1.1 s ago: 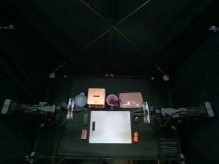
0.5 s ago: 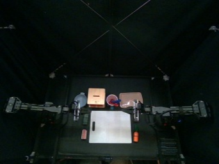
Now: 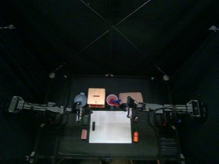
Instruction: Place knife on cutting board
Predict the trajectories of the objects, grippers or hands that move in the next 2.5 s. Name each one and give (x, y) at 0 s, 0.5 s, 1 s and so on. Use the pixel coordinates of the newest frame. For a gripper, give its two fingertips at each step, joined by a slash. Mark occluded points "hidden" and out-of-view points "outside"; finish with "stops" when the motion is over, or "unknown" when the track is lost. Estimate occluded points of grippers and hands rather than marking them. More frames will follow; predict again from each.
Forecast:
robot's right gripper: (118, 107)/(118, 106) (116, 106)/(116, 104) (114, 109)/(115, 102) (115, 107)/(115, 101) (113, 103)/(113, 102) (115, 105)/(115, 105)

